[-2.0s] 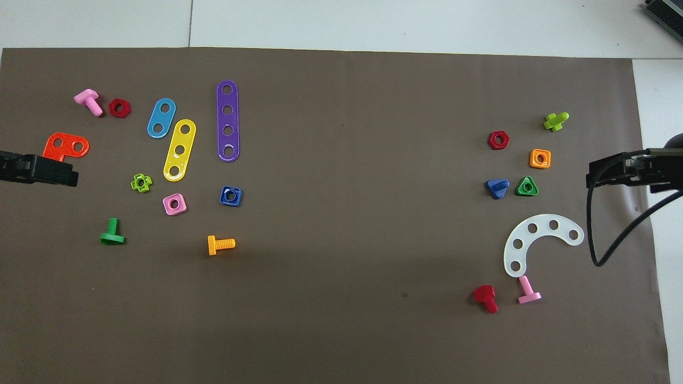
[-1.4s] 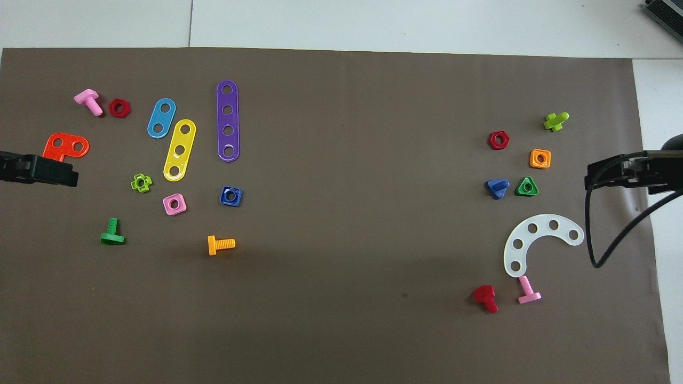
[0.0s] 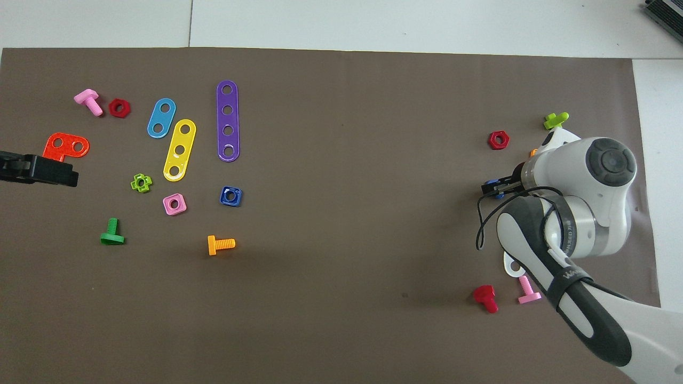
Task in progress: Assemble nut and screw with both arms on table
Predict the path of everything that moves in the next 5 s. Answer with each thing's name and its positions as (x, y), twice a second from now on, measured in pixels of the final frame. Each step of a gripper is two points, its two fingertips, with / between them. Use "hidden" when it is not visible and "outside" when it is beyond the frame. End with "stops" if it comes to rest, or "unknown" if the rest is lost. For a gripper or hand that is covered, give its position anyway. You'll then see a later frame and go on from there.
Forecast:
blue triangular-head screw: (497, 189) (497, 189) (497, 189) (497, 189) (495, 184) (450, 162) hidden hidden hidden hidden (335, 202)
robot's left gripper: (69, 178)/(9, 174) (69, 178)/(9, 174) (69, 178)/(9, 174) (69, 178)/(9, 174) (69, 178)/(9, 174) (69, 178)/(9, 174) (69, 178)/(9, 174) (69, 178)/(9, 174) (69, 179)/(9, 175) (70, 180)/(11, 176) (123, 177)/(69, 173)
robot's right gripper: (521, 179)/(489, 188) (510, 181)/(487, 187) (507, 182)/(490, 186) (502, 183)/(494, 185) (503, 177)/(495, 179) (456, 152)/(447, 153) (352, 179)/(344, 179) (338, 195)/(330, 195) (341, 198)/(333, 198) (346, 194)/(328, 193) (435, 157)/(392, 148)

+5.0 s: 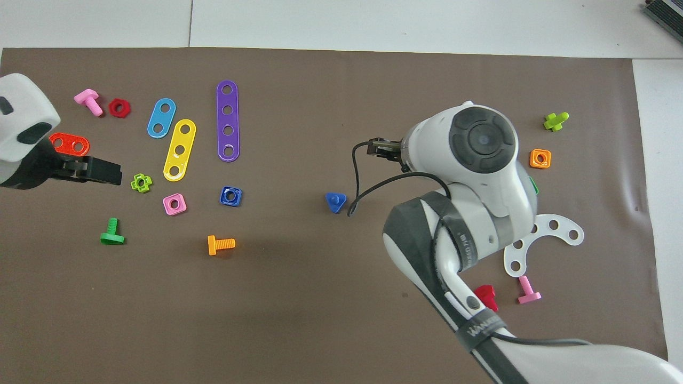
blue square nut: (231, 196) (231, 196) (231, 196) (231, 196) (231, 196) (231, 196) (231, 196) (231, 196) (230, 192) (264, 180) hidden
robot's left gripper: (116, 177)/(61, 172) (192, 185)/(148, 182) (221, 191)/(184, 187) (241, 193)/(207, 188) (241, 194)/(213, 190) (240, 194)/(215, 190) (240, 194)/(216, 191) (240, 195)/(218, 192) (236, 193)/(217, 191) (264, 173)/(244, 174) (316, 184)/(296, 185)
robot's right gripper: (425, 160)/(383, 151) (557, 149)/(508, 142) (651, 185)/(593, 181) (649, 187)/(593, 187) stops

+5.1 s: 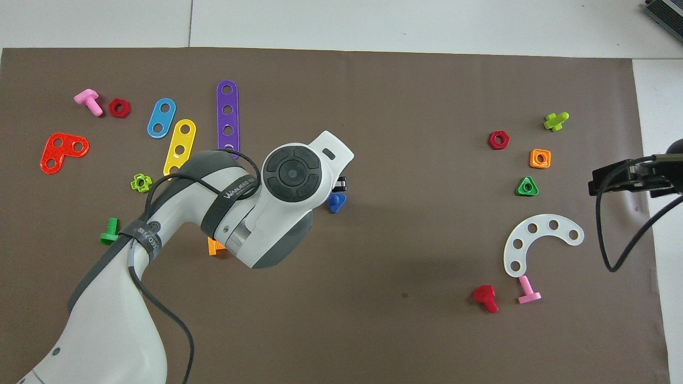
robot's left gripper: (322, 185)/(302, 186) (332, 185)/(313, 186) (339, 187)/(320, 188) (339, 190)/(320, 191) (342, 190)/(322, 191) (343, 192)/(324, 193) (341, 198)/(322, 199) (344, 197)/(319, 199) (335, 189)/(294, 190) (265, 177)/(220, 176) (198, 180)/(151, 175)

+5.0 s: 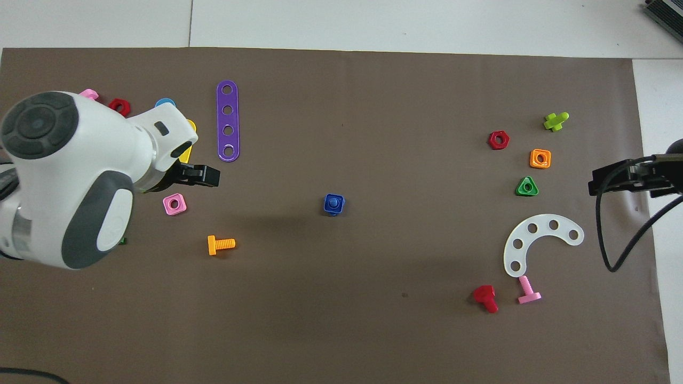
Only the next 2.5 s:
robot's left gripper: (206, 179)/(160, 175) (114, 179)/(59, 171) (70, 171)/(8, 164) (73, 181)/(13, 174) (75, 185)/(14, 179) (74, 185)/(14, 180)

